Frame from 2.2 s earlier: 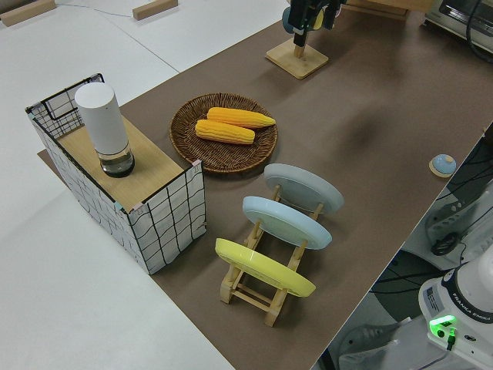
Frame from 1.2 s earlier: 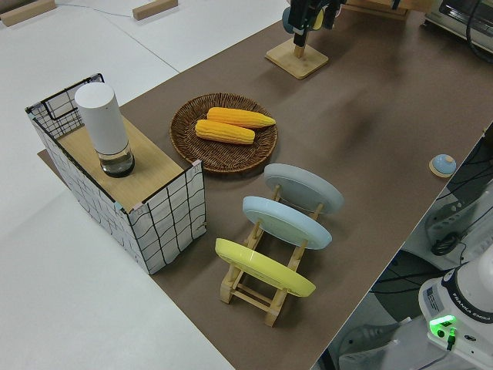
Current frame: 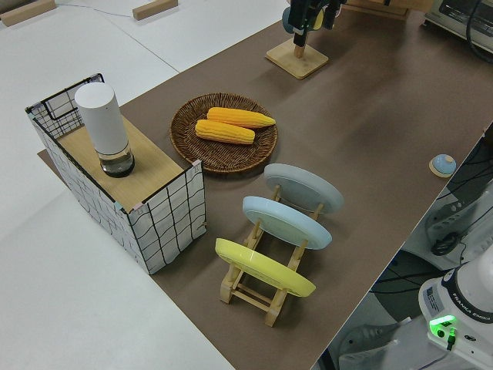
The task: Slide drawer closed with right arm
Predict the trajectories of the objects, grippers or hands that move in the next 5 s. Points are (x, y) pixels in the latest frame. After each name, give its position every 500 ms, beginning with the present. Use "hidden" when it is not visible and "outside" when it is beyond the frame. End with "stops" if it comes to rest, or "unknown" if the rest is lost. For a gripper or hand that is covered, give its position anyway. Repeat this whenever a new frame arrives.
wooden drawer: (401, 3) (410, 1) hidden hidden hidden hidden hidden hidden hidden hidden hidden

